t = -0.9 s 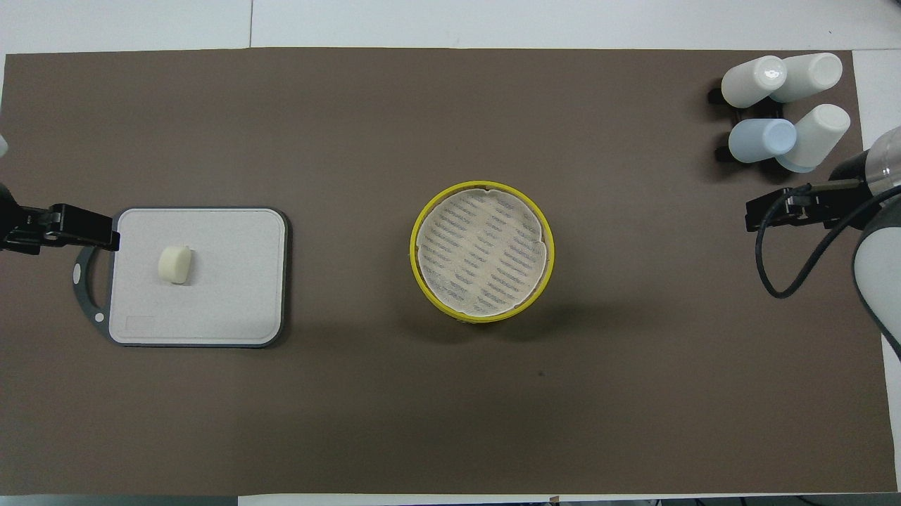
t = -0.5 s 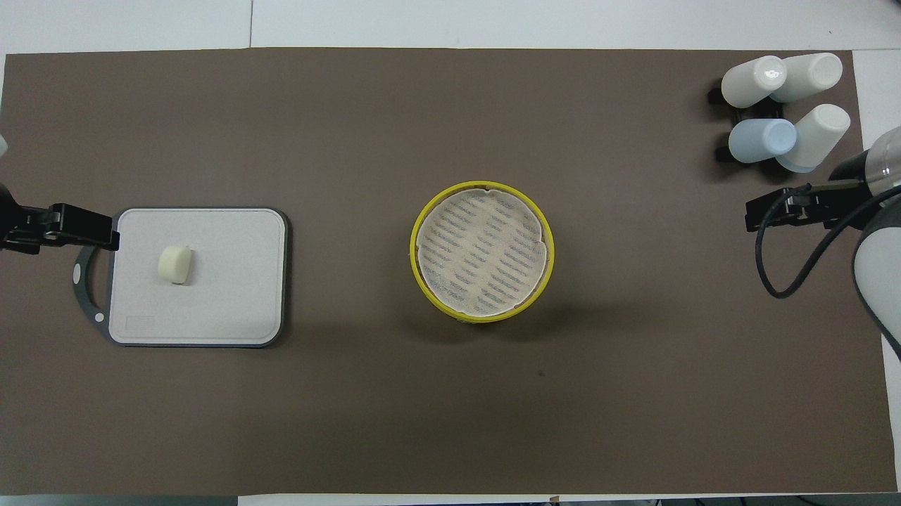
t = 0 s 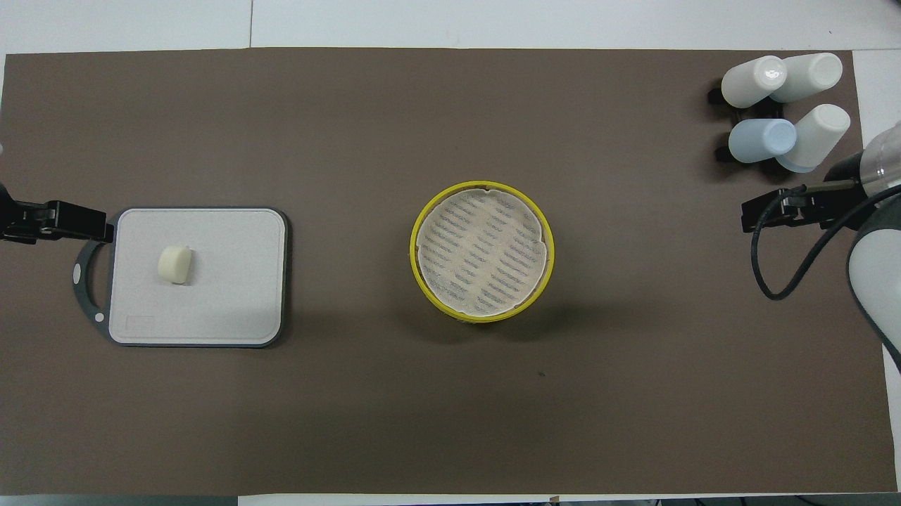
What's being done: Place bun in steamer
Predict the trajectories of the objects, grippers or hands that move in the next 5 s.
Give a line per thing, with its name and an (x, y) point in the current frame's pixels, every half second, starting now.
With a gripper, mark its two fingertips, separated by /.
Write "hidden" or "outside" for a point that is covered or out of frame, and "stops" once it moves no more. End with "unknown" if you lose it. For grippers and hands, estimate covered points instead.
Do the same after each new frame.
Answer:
small white bun: (175, 264) (175, 264) (175, 264) (175, 264) (173, 262) (125, 227) (176, 204) hidden hidden hidden (462, 246)
yellow-rimmed steamer lid: (481, 252) (481, 252) (481, 252) (481, 252) (481, 252) (495, 249) (604, 161) (733, 122) (765, 141) (769, 149) (666, 178)
robot's left gripper: (105, 232)/(32, 235) (161, 258)/(106, 256) (188, 264)/(139, 257) (192, 271)/(155, 266) (181, 268)/(167, 266) (128, 232)/(111, 232) (163, 206)/(143, 209) (407, 213)/(389, 219) (474, 247)/(456, 251) (488, 237)/(441, 251) (327, 199)/(265, 220)
robot's right gripper: (822, 220)/(748, 224) (667, 214)/(599, 215) (506, 239)/(445, 236) (456, 256)/(403, 251) (441, 264)/(410, 261) (431, 249)/(425, 248) (525, 177)/(519, 178) (677, 132)/(671, 133) (703, 153)/(697, 154) (702, 159)/(696, 160) (608, 176)/(603, 176)

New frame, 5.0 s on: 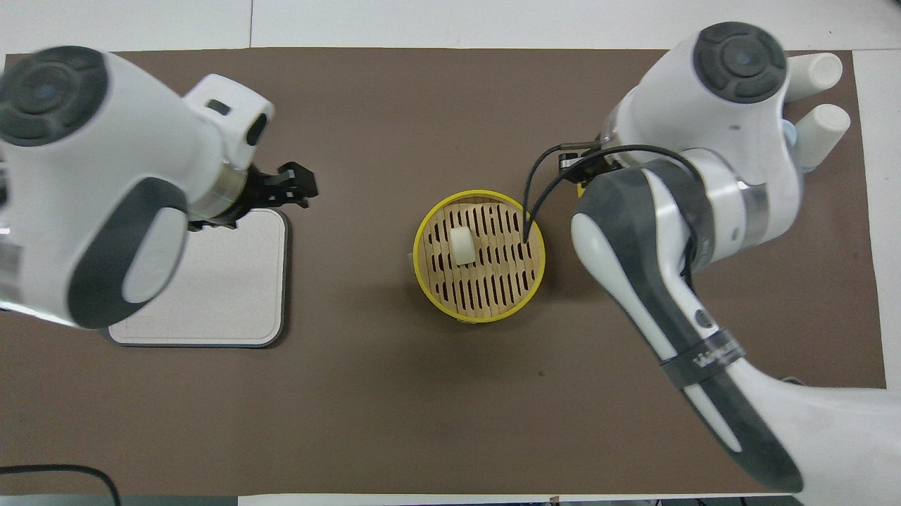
yellow-rimmed steamer lid: (659, 180) (575, 225) (507, 245) (496, 247) (487, 250) stops
robot's left gripper: (308, 198)/(244, 218) (128, 228)/(55, 239) (111, 253)/(35, 262) (106, 256)/(30, 265) (102, 254)/(25, 263) (100, 251)/(23, 257) stops
robot's right gripper: (596, 180)/(590, 180) (486, 231)/(481, 231) (441, 236)/(436, 236) (430, 243)/(425, 242) (420, 247)/(415, 246) (421, 246)/(414, 245) (473, 226)/(423, 220) (662, 151)/(593, 160) (803, 149)/(732, 155) (837, 199)/(763, 203) (846, 204)/(772, 208)

